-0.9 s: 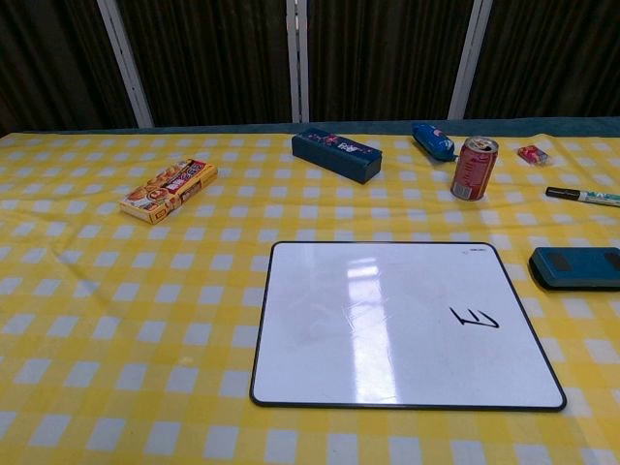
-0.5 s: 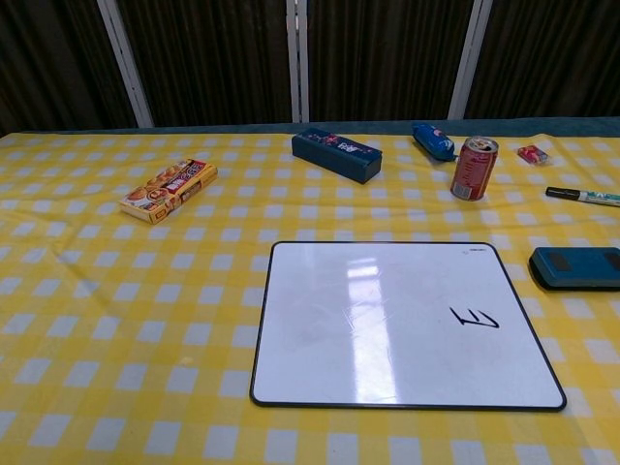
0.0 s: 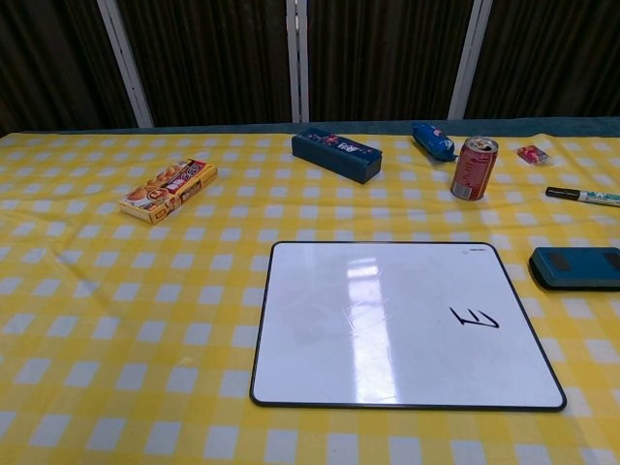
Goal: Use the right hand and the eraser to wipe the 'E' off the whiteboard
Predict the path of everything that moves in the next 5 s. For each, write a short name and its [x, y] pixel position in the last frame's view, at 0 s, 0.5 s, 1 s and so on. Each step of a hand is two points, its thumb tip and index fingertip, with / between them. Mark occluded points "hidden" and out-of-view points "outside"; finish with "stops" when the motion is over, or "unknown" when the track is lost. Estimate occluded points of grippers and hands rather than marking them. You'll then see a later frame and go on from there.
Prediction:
blue whiteboard eraser: [580, 268] [580, 268] [580, 268] [554, 258] [499, 266] [462, 294] [478, 332] [490, 321] [490, 304] [480, 359] [472, 312]
five-fingered robot hand: outside [618, 278]/[571, 213] [611, 287]/[563, 228] [574, 279]/[541, 233] [519, 284]/[487, 245] [485, 310]/[447, 272] [501, 352]/[456, 310] [513, 341]/[469, 300] [511, 324]/[471, 283] [504, 382]/[456, 336] [493, 333]/[453, 292]

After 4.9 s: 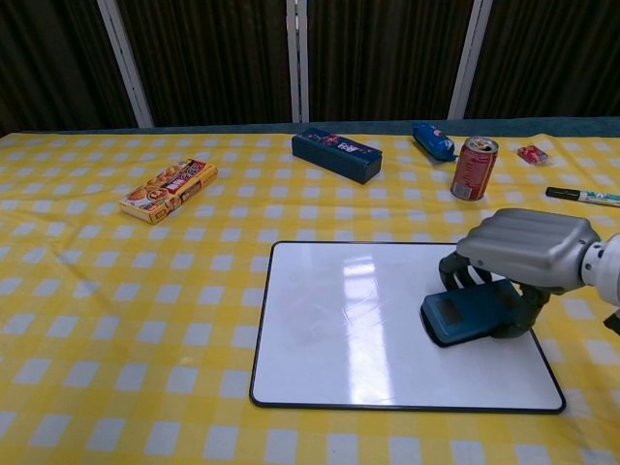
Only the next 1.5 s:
blue whiteboard eraser: [473, 312] [470, 314] [469, 292] [533, 243]
five-fingered robot hand: [493, 333]/[453, 292] [491, 335]/[451, 294] [491, 313]/[449, 269] [552, 267]/[520, 221]

